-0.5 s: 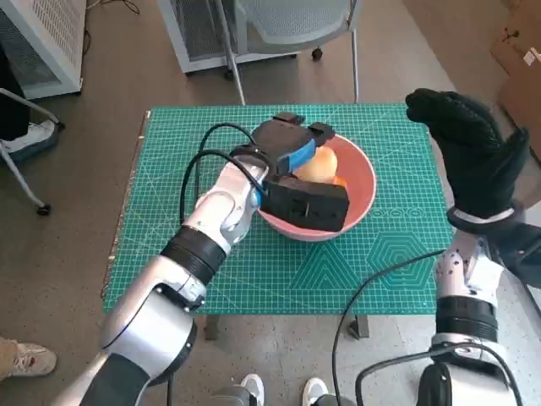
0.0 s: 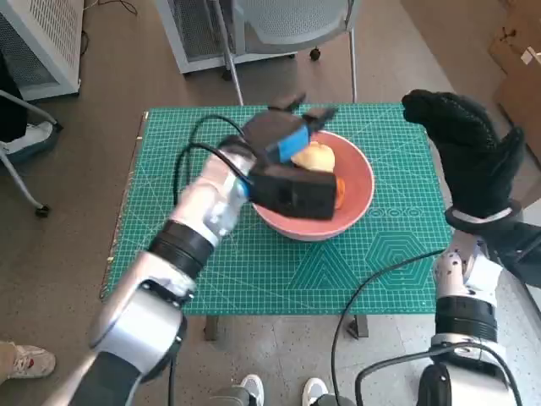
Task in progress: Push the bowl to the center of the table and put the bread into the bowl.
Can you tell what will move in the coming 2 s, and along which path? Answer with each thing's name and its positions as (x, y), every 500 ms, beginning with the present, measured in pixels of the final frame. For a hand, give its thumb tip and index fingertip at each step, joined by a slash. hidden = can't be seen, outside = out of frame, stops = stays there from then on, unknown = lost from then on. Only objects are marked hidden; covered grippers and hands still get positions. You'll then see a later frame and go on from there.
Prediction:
left robot hand: (314, 172)/(334, 112) (309, 128)/(316, 56) (245, 110)/(244, 15) (235, 113)/(226, 9) (240, 124)/(228, 24)
right robot hand: (518, 130)/(408, 101) (523, 125)/(412, 95) (527, 114)/(419, 78) (530, 107)/(422, 66) (524, 105)/(418, 65)

